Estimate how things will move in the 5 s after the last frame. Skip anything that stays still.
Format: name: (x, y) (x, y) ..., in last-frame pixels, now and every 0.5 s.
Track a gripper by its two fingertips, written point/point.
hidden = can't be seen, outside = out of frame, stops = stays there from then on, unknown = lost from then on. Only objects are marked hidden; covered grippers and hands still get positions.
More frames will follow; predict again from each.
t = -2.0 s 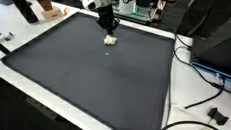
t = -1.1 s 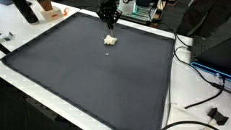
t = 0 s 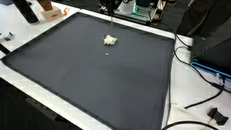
thin wooden stick: (112, 20) (114, 16) (107, 19) (99, 22) (93, 23) (93, 24) (94, 26) (96, 29) (97, 31) stops
gripper: (110, 16)/(112, 16) (112, 12)/(114, 13) (107, 13)/(109, 14) (98, 18)/(100, 19) (93, 21)/(94, 23) (93, 21)/(94, 23) (95, 24)/(96, 26) (96, 27)/(97, 29) (97, 29)/(99, 31) stops

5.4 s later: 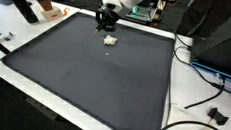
thin wooden stick: (96, 31) (99, 29) (104, 28) (109, 26) (115, 25) (117, 23) (122, 26) (128, 29) (127, 31) (124, 34) (121, 36)
gripper: (97, 29)/(98, 31) (98, 27)/(100, 28) (104, 25)/(105, 27) (109, 23)/(111, 24) (114, 21)/(116, 22) (116, 20)/(119, 20) (122, 23)/(125, 23) (127, 26)/(130, 25) (125, 28)/(127, 28) (121, 31)/(123, 30) (118, 33)/(120, 32)

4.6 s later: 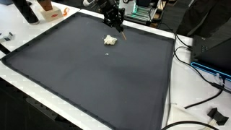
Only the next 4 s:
thin wooden stick: (123, 35) (121, 36) (118, 38) (116, 39) (114, 38) (112, 34) (110, 31) (109, 27) (109, 23)
gripper: (121, 32)/(123, 31) (117, 33)/(119, 33) (114, 35)/(116, 34) (113, 36)/(115, 35) (110, 36)/(112, 36) (106, 34)/(108, 34) (107, 29)/(109, 29) (107, 23)/(109, 23) (109, 19)/(111, 19)

